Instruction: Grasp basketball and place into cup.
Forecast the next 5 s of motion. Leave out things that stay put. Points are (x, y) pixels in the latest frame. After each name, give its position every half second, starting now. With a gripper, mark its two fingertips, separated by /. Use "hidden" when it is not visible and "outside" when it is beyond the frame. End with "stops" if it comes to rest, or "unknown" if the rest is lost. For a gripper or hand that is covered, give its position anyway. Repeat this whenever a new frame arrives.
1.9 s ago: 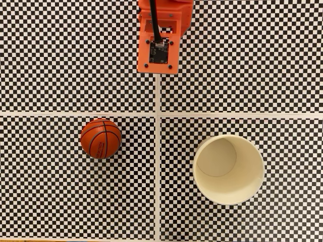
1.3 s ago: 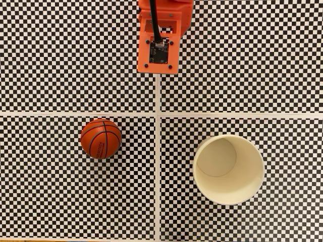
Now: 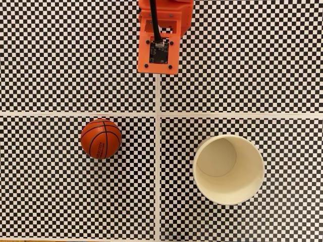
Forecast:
orange robot gripper: (155, 46)/(165, 47) (153, 48)/(163, 48) (132, 49)/(146, 51) (112, 79)/(135, 85) (91, 109)/(123, 118) (71, 139)/(112, 151) (69, 143)/(113, 155) (69, 146)/(114, 159) (63, 141)/(107, 155) (66, 137)/(110, 152) (70, 136)/(114, 152)

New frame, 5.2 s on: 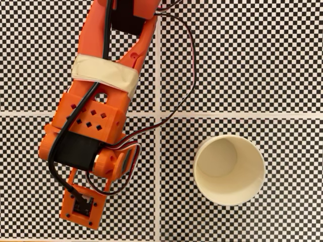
small orange basketball: hidden hidden hidden hidden hidden hidden (193, 138) (253, 162) (244, 179) (235, 185) (238, 182)
orange robot gripper: (72, 136)/(115, 151) (75, 136)/(114, 149) (78, 136)/(113, 147) (89, 135)/(123, 144) (111, 132)/(149, 139) (133, 129)/(176, 133) (170, 138)/(216, 137) (229, 164)/(276, 155) (220, 181)/(267, 172) (212, 186)/(258, 177) (216, 184)/(261, 175)

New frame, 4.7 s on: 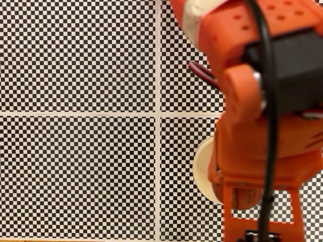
small orange basketball: (238, 185) (239, 181) (241, 184) (239, 188) (228, 177) (219, 164) hidden hidden (221, 164) stops
orange robot gripper: (215, 186)/(260, 176) (217, 182)/(262, 173) (218, 184)/(263, 175) (213, 187)/(264, 180) (201, 183)/(264, 180) (194, 175)/(262, 170) (170, 122)/(239, 118) (140, 56)/(197, 57) (129, 28)/(174, 30) (134, 46)/(173, 48) (133, 74)/(170, 75)

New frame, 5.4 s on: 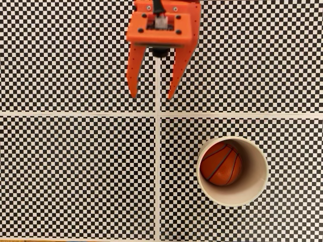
orange robot gripper: (134, 98)/(170, 99) (144, 84)/(178, 85) (150, 65)/(173, 66) (154, 50)/(165, 51) (158, 47)/(168, 47) stops

